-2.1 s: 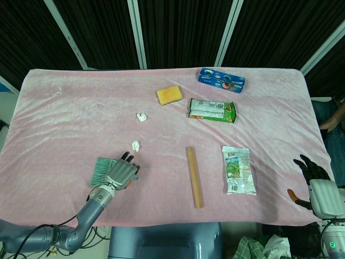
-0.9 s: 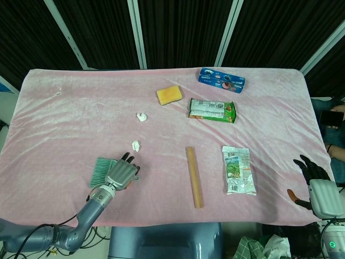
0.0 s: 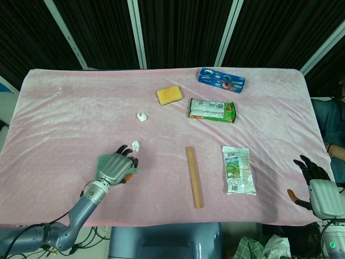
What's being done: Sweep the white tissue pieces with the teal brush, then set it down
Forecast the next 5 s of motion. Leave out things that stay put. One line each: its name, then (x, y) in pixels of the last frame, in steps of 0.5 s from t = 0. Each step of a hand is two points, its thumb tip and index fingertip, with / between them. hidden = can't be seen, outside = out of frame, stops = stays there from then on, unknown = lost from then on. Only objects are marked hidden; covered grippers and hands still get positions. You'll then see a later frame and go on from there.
teal brush: (114, 169) (111, 164) (109, 147) (122, 140) (130, 142) (136, 143) (143, 136) (136, 126) (126, 115) (133, 120) (143, 124)
left robot hand: (132, 174)/(135, 167) (126, 162)/(128, 154) (120, 144)/(121, 137) (134, 137)/(136, 129) (143, 140)/(146, 133) (150, 141)/(152, 134) (155, 135)/(157, 127) (149, 125)/(151, 116) (140, 111)/(142, 103) (146, 115)/(147, 107) (156, 120)/(158, 113)

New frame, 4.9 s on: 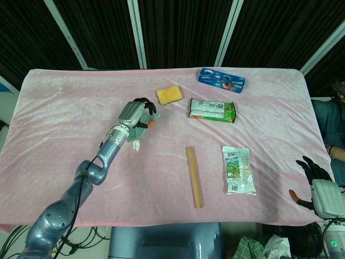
teal brush: (140, 124) (155, 125) (160, 120) (142, 134) (148, 141) (155, 127) (141, 112) (146, 117) (162, 126) (180, 126) (166, 127)
crumpled white tissue: hidden hidden hidden (153, 117) (153, 117) hidden (153, 117) hidden hidden hidden (164, 115)
crumpled white tissue: (136, 145) (146, 147) (147, 149) (147, 149) hidden (153, 146) (151, 149) stops
left robot hand: (154, 120)/(155, 113) (168, 120)/(169, 112) (171, 116)/(173, 108) (155, 131)/(157, 123) (160, 139)/(163, 131) (166, 126)/(168, 118) (153, 109)/(154, 101) (158, 111)/(159, 104) (174, 119)/(175, 111) (188, 118)/(189, 110) (176, 123)/(178, 115)

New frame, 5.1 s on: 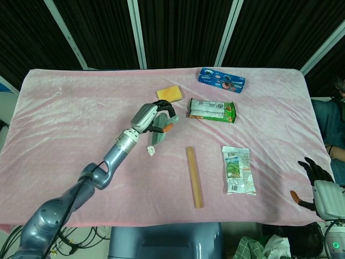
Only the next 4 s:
teal brush: (161, 127) (152, 137) (164, 133) (156, 120) (119, 129) (113, 137) (120, 143) stops
crumpled white tissue: (164, 115) (163, 121) hidden (163, 122) stops
left robot hand: (172, 124)/(175, 116) (166, 136)/(168, 129) (178, 133)/(180, 126) (172, 121)/(174, 114) (136, 130)/(138, 123) (128, 140)/(133, 128) (131, 149)/(142, 127) (122, 146)/(132, 120) (80, 161)/(84, 130)

